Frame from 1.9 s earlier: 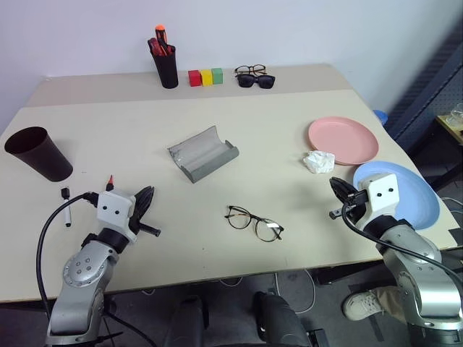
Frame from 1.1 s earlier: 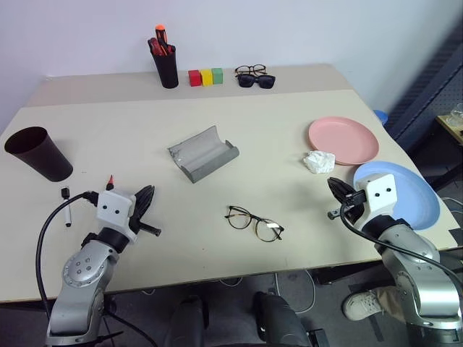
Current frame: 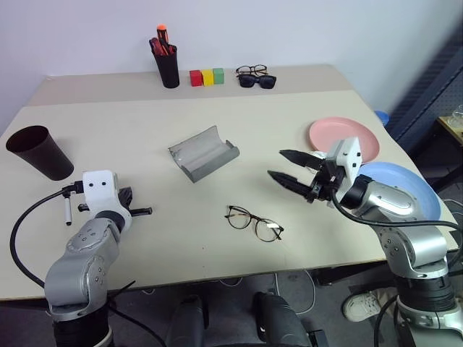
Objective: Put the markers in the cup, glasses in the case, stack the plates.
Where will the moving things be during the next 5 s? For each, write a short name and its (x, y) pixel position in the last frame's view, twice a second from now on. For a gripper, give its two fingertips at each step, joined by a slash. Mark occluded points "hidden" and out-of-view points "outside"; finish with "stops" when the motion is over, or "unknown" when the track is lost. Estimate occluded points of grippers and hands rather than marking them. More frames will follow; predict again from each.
red marker: hidden (108, 202) (108, 202) (108, 202) (108, 202) (100, 202) (36, 109) (11, 91) (7, 108) (7, 105) (17, 89)
left gripper: (123, 188)/(130, 188) (85, 189)/(98, 189) (88, 192)/(107, 192) (93, 192)/(115, 191) (100, 191)/(111, 191) (94, 190)/(101, 190) (33, 103)/(39, 103) (7, 81)/(13, 81) (3, 97)/(8, 97) (3, 96)/(9, 96) (13, 83)/(20, 83)
right gripper: (279, 152)/(267, 171) (262, 149)/(246, 181) (260, 148)/(244, 180) (260, 149)/(244, 180) (261, 149)/(244, 180) (255, 157)/(243, 192) (243, 153)/(234, 190) (238, 145)/(229, 181) (241, 145)/(230, 180) (244, 147)/(231, 181) (246, 147)/(232, 180)

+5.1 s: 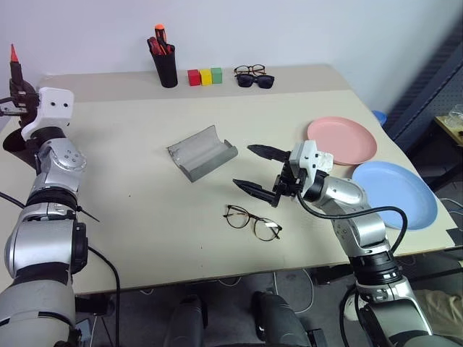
red marker: (20, 85) (7, 107) (6, 110) (5, 101) (6, 100) (5, 119) hidden hidden (34, 149) stops
left gripper: (16, 80)/(22, 80) (4, 102)/(10, 102) (3, 104)/(9, 104) (2, 95)/(8, 95) (3, 95)/(9, 95) (1, 100)/(16, 95) (0, 101)/(17, 90) (18, 108)/(52, 103) (54, 161)/(78, 158) (41, 193)/(62, 191) (47, 195)/(67, 194)
right gripper: (247, 147)/(232, 180) (252, 147)/(237, 179) (253, 147)/(237, 179) (255, 147)/(237, 179) (256, 149)/(239, 179) (260, 150)/(242, 180) (264, 147)/(245, 176) (277, 148)/(255, 174) (267, 151)/(251, 182) (250, 148)/(240, 185) (253, 148)/(241, 183)

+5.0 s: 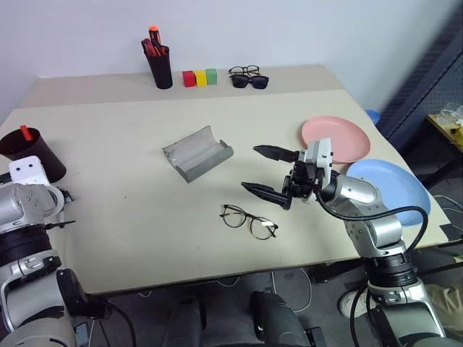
white marker with black cap: (60, 209) (60, 207) (62, 184) hidden hidden hidden hidden (23, 223) (19, 226) stops
left gripper: (47, 195)/(67, 194) (53, 196)/(59, 194) (56, 158)/(65, 155) (33, 118)/(38, 116) (9, 79)/(11, 78) (0, 62)/(4, 57) (0, 67)/(13, 56) (22, 118)/(32, 112) (54, 140)/(62, 139) (53, 178)/(62, 181) (31, 207)/(37, 211)
right gripper: (253, 148)/(241, 183) (255, 147)/(242, 183) (256, 145)/(242, 179) (260, 142)/(245, 175) (264, 139)/(248, 171) (269, 136)/(251, 168) (275, 135)/(256, 166) (277, 137)/(257, 166) (273, 135)/(254, 164) (271, 135)/(252, 164) (270, 138)/(251, 166)

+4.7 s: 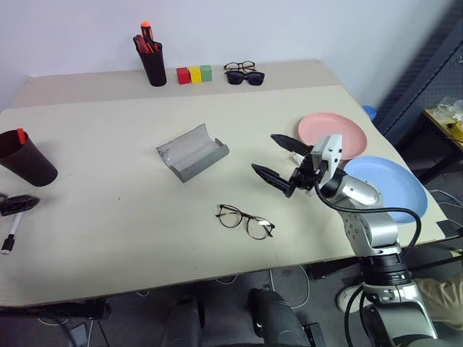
red marker: (30, 150) (33, 148) (35, 147) (37, 147) (40, 145) (41, 145) hidden hidden (33, 150) stops
white marker with black cap: (15, 229) (16, 227) (28, 219) (59, 199) hidden (9, 118) hidden hidden hidden hidden hidden
left gripper: (33, 196)/(40, 200) (30, 213)/(36, 217) (37, 220)/(41, 224) (59, 204)/(63, 207) (15, 137)/(17, 138) (6, 124)/(12, 123) (7, 124)/(24, 120) (69, 129)/(90, 127) (171, 142)/(185, 149) (166, 168)/(176, 181) (177, 162)/(189, 176)
right gripper: (271, 135)/(251, 164) (270, 139)/(251, 168) (269, 142)/(251, 170) (268, 141)/(250, 169) (268, 135)/(249, 164) (271, 135)/(252, 163) (274, 137)/(255, 164) (288, 149)/(268, 176) (313, 169)/(291, 196) (335, 190)/(312, 218) (330, 190)/(306, 217)

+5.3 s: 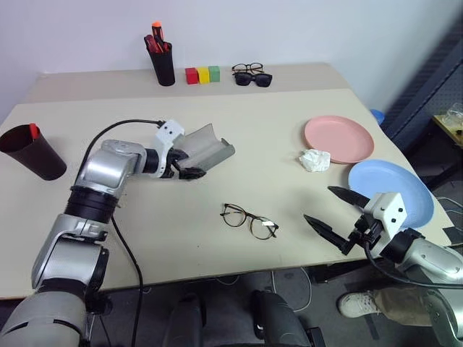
gray glasses case: (200, 153) (200, 151) (203, 168) (199, 181) stops
left gripper: (190, 156)/(206, 173) (202, 168)/(205, 172) (193, 187)/(196, 192) (182, 199)/(186, 205) (184, 196)/(187, 205) (187, 191)/(190, 206) (190, 187)/(192, 207) (170, 202)/(171, 220) (155, 214)/(160, 231) (143, 220)/(150, 236) (142, 223)/(149, 240)
right gripper: (327, 187)/(303, 215) (333, 189)/(306, 215) (331, 189)/(305, 215) (327, 189)/(302, 216) (324, 189)/(301, 217) (320, 192)/(300, 222) (316, 195)/(300, 227) (271, 205)/(265, 234) (256, 210)/(252, 239) (243, 215)/(241, 244) (243, 223)/(242, 235)

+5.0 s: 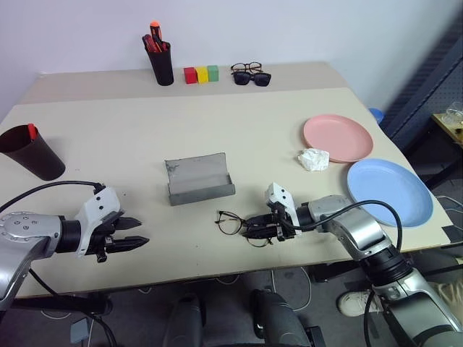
red marker: (40, 146) (34, 149) (26, 152) (23, 154) (22, 154) (35, 148) (42, 145) stops
gray glasses case: (200, 179) (196, 180) (191, 182) (189, 182) (189, 182) (197, 180) (202, 182) (206, 194) (207, 207) stops
round thin-framed glasses: (245, 228) (239, 197) (215, 155) (191, 164) (191, 178) (198, 178) (203, 179) (205, 186) hidden hidden hidden
left gripper: (142, 223)/(149, 240) (141, 222)/(149, 239) (134, 225)/(143, 241) (126, 227)/(136, 242) (124, 226)/(136, 240) (126, 149)/(134, 154) (163, 140)/(166, 142) (195, 174)/(197, 178) (203, 190)/(205, 199) (228, 180)/(230, 202) (247, 169)/(251, 200)
right gripper: (243, 223)/(242, 234) (238, 193)/(237, 199) (214, 155)/(213, 160) (188, 165)/(188, 169) (189, 161)/(184, 184) (243, 164)/(236, 195) (305, 195)/(287, 224) (333, 202)/(307, 226) (342, 202)/(316, 225) (360, 197)/(331, 213) (367, 195)/(344, 205)

